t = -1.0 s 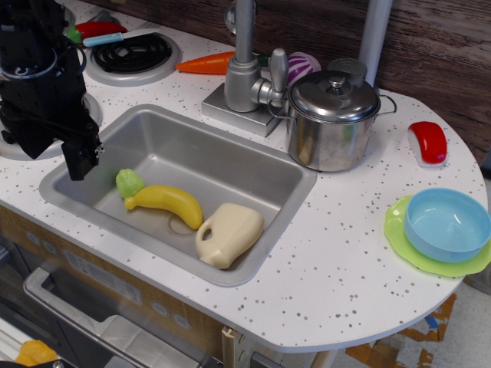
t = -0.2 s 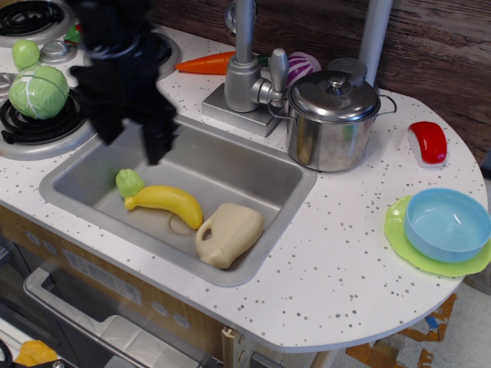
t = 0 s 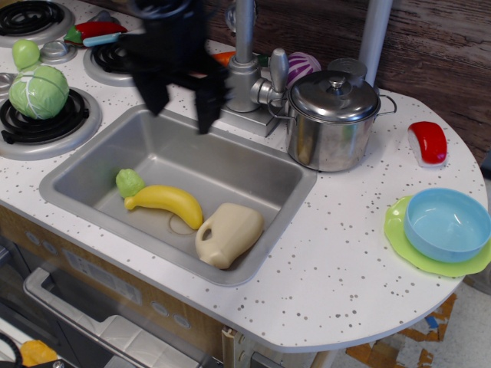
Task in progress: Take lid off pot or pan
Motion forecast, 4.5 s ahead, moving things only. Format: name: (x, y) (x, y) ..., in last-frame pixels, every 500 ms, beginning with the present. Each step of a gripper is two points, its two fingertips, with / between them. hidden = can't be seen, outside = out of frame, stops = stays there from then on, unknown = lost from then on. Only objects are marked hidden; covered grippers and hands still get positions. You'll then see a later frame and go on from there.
steel pot lid: (335, 97) (335, 97) (335, 97) (335, 97) (335, 97) (335, 91) (341, 60) (320, 123) (330, 192) (321, 212)
black robot gripper: (156, 114)/(203, 133) (257, 67)/(308, 84) (309, 58)/(358, 77) (311, 74)/(355, 90) (318, 87)/(355, 98) (325, 83)/(344, 89) (334, 49)/(351, 55) (310, 116)/(328, 123) (318, 187)/(338, 192) (308, 203)/(336, 209)

